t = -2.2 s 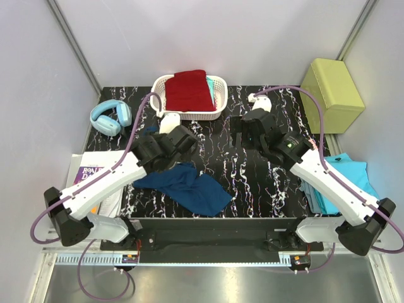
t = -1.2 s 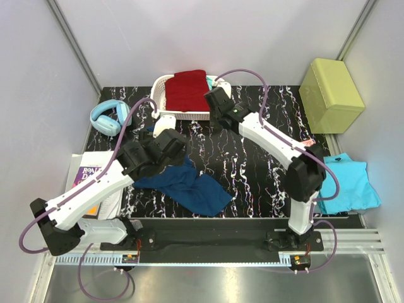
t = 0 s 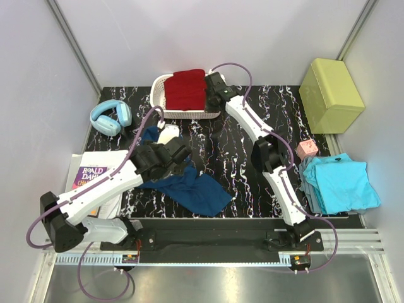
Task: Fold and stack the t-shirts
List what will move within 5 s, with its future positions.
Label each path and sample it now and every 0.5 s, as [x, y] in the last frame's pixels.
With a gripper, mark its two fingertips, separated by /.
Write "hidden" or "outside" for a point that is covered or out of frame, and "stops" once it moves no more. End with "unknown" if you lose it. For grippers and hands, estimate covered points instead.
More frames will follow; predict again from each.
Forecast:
robot's left gripper: [151, 163]/[175, 166] [151, 164]/[175, 168] [151, 151]/[174, 152] [171, 124]/[176, 124] [176, 121]/[176, 121] [174, 118]/[174, 118] [174, 120]/[176, 120] [156, 112]/[179, 109] [140, 157]/[164, 154] [140, 164]/[164, 162] [140, 168]/[163, 166]
robot's right gripper: [209, 111]/[209, 111] [214, 106]/[214, 106] [208, 105]/[228, 105] [239, 111]/[258, 112] [245, 118]/[259, 119] [250, 122]/[264, 123] [251, 133]/[265, 133] [238, 141]/[262, 142] [216, 164]/[235, 162] [202, 192]/[214, 188] [190, 197]/[201, 192]

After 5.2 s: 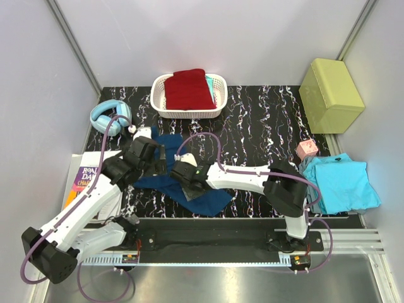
dark blue t-shirt: [181, 177] [181, 177] [181, 177] [181, 177] [182, 175] [186, 163] [194, 153] [221, 149] [248, 145] [224, 161] [278, 133]
robot's left gripper: [140, 168]/[163, 167] [140, 168]/[163, 167] [140, 169]/[163, 167] [141, 169]/[164, 168] [142, 170]/[165, 169] [142, 170]/[165, 169] [142, 170]/[165, 169] [147, 170]/[170, 170] [170, 167]/[193, 171] [176, 166]/[198, 170] [172, 162]/[195, 166]
robot's right gripper: [191, 196]/[201, 192] [194, 191]/[201, 189] [204, 184]/[219, 181] [215, 181]/[225, 180] [215, 186]/[222, 184] [218, 185]/[218, 185] [231, 110]/[231, 110] [259, 99]/[259, 99] [255, 71]/[255, 71] [243, 68]/[243, 68] [321, 36]/[321, 36]

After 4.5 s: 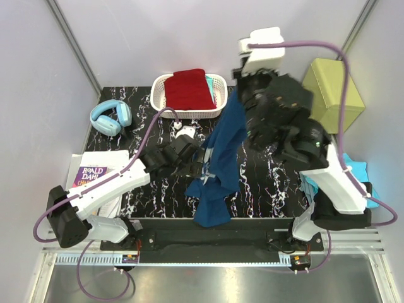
dark blue t-shirt: [222, 162] [284, 130] [278, 150] [265, 142] [304, 153] [273, 159] [235, 158] [231, 160] [239, 159] [242, 159] [243, 159]
robot's left gripper: [176, 166]/[198, 170] [171, 161]/[194, 166] [185, 140]/[208, 145] [195, 134]/[216, 136] [210, 126]/[230, 125] [223, 130]/[243, 130] [238, 132]/[252, 132] [225, 135]/[225, 135] [193, 127]/[214, 127] [213, 147]/[234, 148] [231, 153]/[231, 153]
robot's right gripper: [249, 65]/[249, 65] [323, 36]/[323, 36] [277, 45]/[277, 45] [324, 45]/[324, 45] [343, 48]/[343, 48] [290, 57]/[290, 57] [269, 62]/[269, 62] [271, 65]/[271, 65] [287, 64]/[287, 64] [281, 65]/[281, 65] [285, 65]/[285, 65]

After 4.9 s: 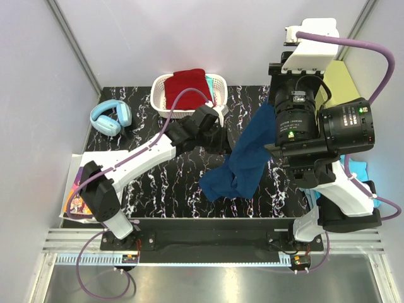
dark blue t-shirt: [243, 159] [244, 159] [244, 159] [233, 155] [187, 146] [172, 150] [184, 150] [185, 144] [188, 156] [197, 158] [197, 158]
robot's left gripper: [230, 152]/[231, 152] [222, 151]/[236, 152] [217, 162]/[226, 163] [204, 149]/[204, 149] [133, 123]/[133, 123] [96, 121]/[96, 121] [121, 135]/[121, 135] [130, 120]/[130, 120] [154, 138]/[154, 138] [176, 140]/[176, 140] [183, 142]/[185, 142]
robot's right gripper: [285, 65]/[285, 65] [285, 65]/[285, 65] [284, 68]/[284, 68] [281, 69]/[281, 69] [269, 83]/[269, 83] [266, 87]/[266, 87] [264, 92]/[264, 92] [241, 81]/[241, 81] [241, 104]/[241, 104] [247, 111]/[247, 111] [249, 115]/[249, 115]

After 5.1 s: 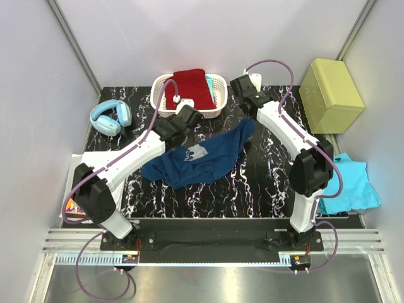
robot's left gripper: [181, 140]/[189, 140] [155, 131]/[179, 128] [135, 146]/[158, 140] [123, 159]/[146, 151] [120, 162]/[143, 153] [120, 162]/[143, 153] stops
robot's right gripper: [247, 115]/[250, 115] [231, 110]/[246, 111] [188, 163]/[200, 159] [177, 185]/[186, 180] [167, 180]/[176, 175] [171, 178]/[180, 173] [176, 175]/[178, 174] [176, 176]/[180, 174] [181, 178]/[183, 177] [191, 176]/[191, 176] [185, 173]/[191, 171]

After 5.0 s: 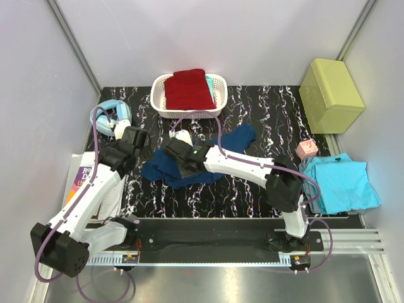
dark blue t-shirt: [196, 158] [196, 158] [196, 158] [196, 158] [196, 158] [197, 159] [197, 159] [199, 162] [219, 164] [225, 165] [223, 164]
robot's left gripper: [123, 164]/[145, 155] [123, 164]/[145, 155] [123, 165]/[145, 156] [123, 165]/[145, 156] [123, 165]/[145, 156] [124, 165]/[146, 156] [128, 165]/[150, 157] [143, 169]/[164, 164] [155, 166]/[176, 162] [173, 173]/[178, 172] [171, 166]/[171, 166]
robot's right gripper: [186, 173]/[191, 171] [182, 180]/[188, 177] [177, 177]/[183, 175] [181, 181]/[188, 179] [183, 180]/[189, 178] [186, 177]/[186, 177] [214, 149]/[214, 149] [245, 124]/[245, 124] [271, 119]/[271, 119] [271, 122]/[271, 122] [271, 126]/[271, 126]

